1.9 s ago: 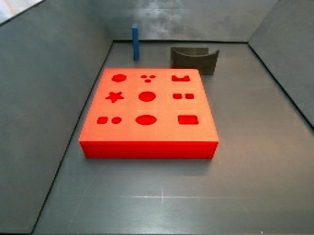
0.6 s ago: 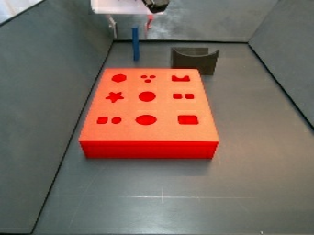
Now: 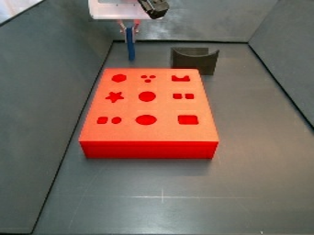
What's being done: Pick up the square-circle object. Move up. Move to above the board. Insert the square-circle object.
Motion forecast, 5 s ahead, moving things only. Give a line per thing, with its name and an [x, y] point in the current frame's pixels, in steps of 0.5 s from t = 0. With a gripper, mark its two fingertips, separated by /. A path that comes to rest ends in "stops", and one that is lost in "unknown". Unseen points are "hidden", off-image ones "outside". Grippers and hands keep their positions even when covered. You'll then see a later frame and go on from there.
blue two-pronged peg: [130, 43] [131, 42] [130, 33] [129, 25] [129, 16] hidden hidden hidden hidden hidden hidden
gripper: [138, 42]/[126, 42] [138, 41]/[126, 41] [138, 39]/[126, 39] [138, 27]/[125, 28] [137, 14]/[123, 15] outside outside outside outside outside outside

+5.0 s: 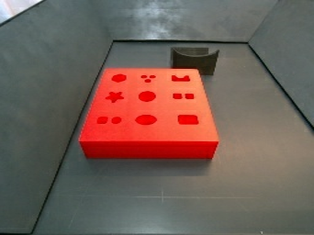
blue two-pronged peg: hidden hidden hidden hidden [146, 26] [133, 37] [119, 49] [109, 62] [111, 79] [111, 87] [105, 95]
gripper: outside outside outside [153, 15]/[139, 7] [146, 32]/[141, 23] [124, 49]/[126, 38] [105, 61]/[109, 49] [104, 72]/[108, 60] [107, 87]/[110, 75] [107, 96]/[111, 83] [100, 104]/[104, 90]

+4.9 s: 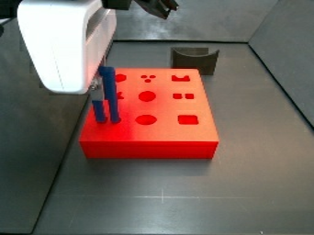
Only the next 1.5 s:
blue two-pronged peg: [105, 94] [106, 98] [106, 104] [107, 112]
gripper: [100, 103]/[104, 89] [100, 104]/[105, 91] [102, 110]/[106, 98] [103, 118]/[107, 106]

